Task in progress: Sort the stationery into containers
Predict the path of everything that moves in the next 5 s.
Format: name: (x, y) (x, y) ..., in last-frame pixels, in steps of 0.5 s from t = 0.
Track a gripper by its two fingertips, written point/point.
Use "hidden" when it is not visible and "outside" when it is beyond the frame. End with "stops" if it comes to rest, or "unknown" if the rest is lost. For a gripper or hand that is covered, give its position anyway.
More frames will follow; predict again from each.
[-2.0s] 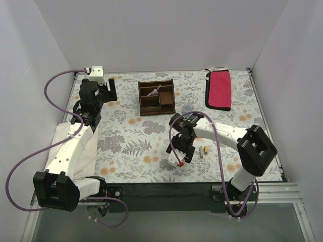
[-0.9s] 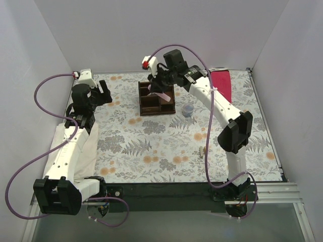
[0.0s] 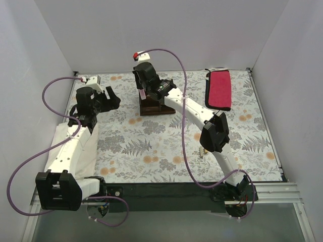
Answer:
pink highlighter: (142, 92) (146, 91) (142, 94) (141, 94) (139, 95) (138, 94) (141, 96) (149, 101) (152, 100) (152, 103) (151, 104)
robot's left gripper: (108, 101)/(120, 99) (134, 100)/(138, 102) (135, 93)/(139, 95) (135, 89)/(139, 90) (136, 88)/(139, 89) (138, 89)/(139, 89) (143, 96)/(144, 98) (152, 99)/(152, 102) (153, 97)/(154, 99) (153, 96)/(154, 102) (144, 76)/(149, 84)
robot's right gripper: (138, 79)/(141, 78) (141, 79)/(144, 78) (136, 82)/(139, 81) (136, 81)/(138, 80) (133, 82)/(135, 81) (130, 83)/(139, 79) (156, 82)/(171, 75) (170, 90)/(184, 83) (172, 90)/(186, 83) (172, 91)/(185, 84) (192, 110)/(204, 104)

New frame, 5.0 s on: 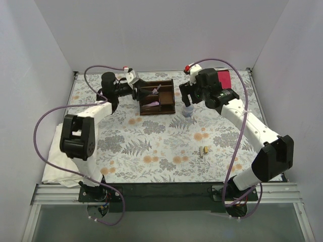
grey-white eraser: (201, 152) (201, 152) (201, 152) (201, 152) (193, 135) hidden hidden hidden hidden hidden (168, 109)
robot's left gripper: (150, 85)/(153, 92) (137, 89)/(144, 94) (134, 94)/(141, 99) (134, 95)/(141, 100) (129, 93)/(137, 97) (122, 90)/(131, 93) (121, 93)/(131, 96) (122, 94)/(131, 97) (122, 97)/(132, 99) stops
robot's right gripper: (183, 99)/(196, 92) (199, 135)/(208, 133) (200, 150)/(205, 149) (199, 151)/(202, 150) (190, 132)/(190, 132) (164, 116)/(164, 116) (166, 111)/(166, 111) (167, 112)/(167, 112) (167, 109)/(167, 109) stops

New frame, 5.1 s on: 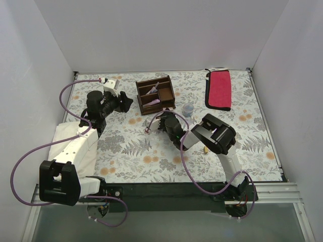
grey-white eraser: (168, 109) hidden (165, 100) stops
small yellow eraser: (206, 150) (206, 150) (206, 150) (206, 150) (206, 150) (206, 150) (206, 150) (206, 150) (207, 149) (206, 140) hidden
robot's right gripper: (167, 109)/(167, 109) (164, 100)/(165, 100) (166, 98)/(166, 97) (165, 101)/(165, 94) (176, 113)/(176, 106) (188, 103)/(197, 96) (201, 143)/(206, 142) (205, 150)/(209, 150) (203, 152)/(211, 151) (203, 136)/(203, 136) (175, 116)/(175, 116)

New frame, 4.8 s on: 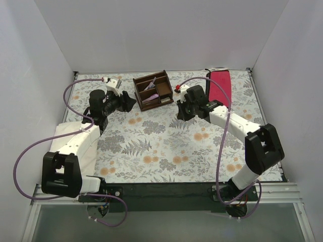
robot's right gripper: (180, 116)/(180, 116) (166, 106)/(166, 106) (166, 98)/(166, 97) (165, 97)/(167, 96) (166, 101)/(171, 98) (168, 99)/(168, 99) (167, 98)/(167, 98) (170, 101)/(170, 101) (181, 105)/(193, 95) (183, 112)/(193, 103) (185, 110)/(192, 105)

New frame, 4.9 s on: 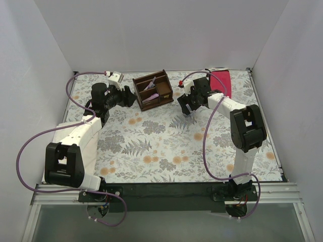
clear round jar: (188, 109) (189, 106) (176, 79) (167, 84) stops
robot's left gripper: (128, 93)/(137, 96) (128, 93)/(136, 95) (126, 92)/(135, 94) (124, 90)/(133, 93) (123, 92)/(132, 94) (122, 93)/(132, 95) (126, 94)/(128, 95) (131, 97)/(132, 97) (140, 97)/(141, 97) (139, 94)/(140, 94) (136, 92)/(140, 92)
robot's right gripper: (183, 111)/(193, 103) (185, 110)/(191, 104) (173, 79)/(179, 71) (164, 85)/(170, 77) (161, 85)/(167, 77) (158, 87)/(166, 77) (183, 65)/(184, 65) (180, 84)/(180, 84) (171, 89)/(171, 89) (172, 92)/(172, 92) (172, 95)/(172, 95)

